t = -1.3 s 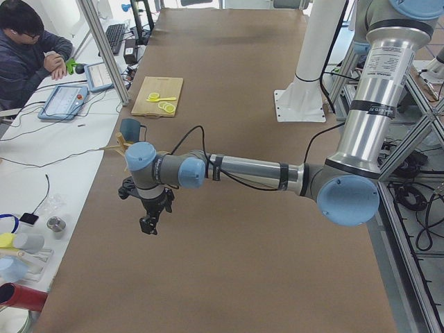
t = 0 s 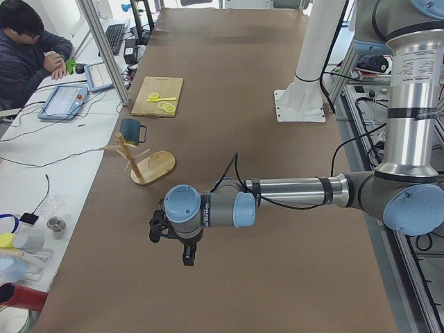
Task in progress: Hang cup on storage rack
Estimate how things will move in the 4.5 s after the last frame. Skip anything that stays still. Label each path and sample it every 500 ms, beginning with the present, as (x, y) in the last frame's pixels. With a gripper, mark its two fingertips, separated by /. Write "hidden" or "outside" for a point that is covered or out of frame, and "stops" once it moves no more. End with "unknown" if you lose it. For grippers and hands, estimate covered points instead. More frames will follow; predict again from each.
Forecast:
robot's left gripper: (192, 257)/(195, 230) (196, 250)/(201, 223) (198, 250)/(203, 223) (200, 251)/(204, 224) (206, 254)/(209, 227) (207, 255)/(210, 228) (207, 254)/(210, 227) (207, 253)/(210, 226) (206, 251)/(210, 224) (204, 249)/(208, 223)

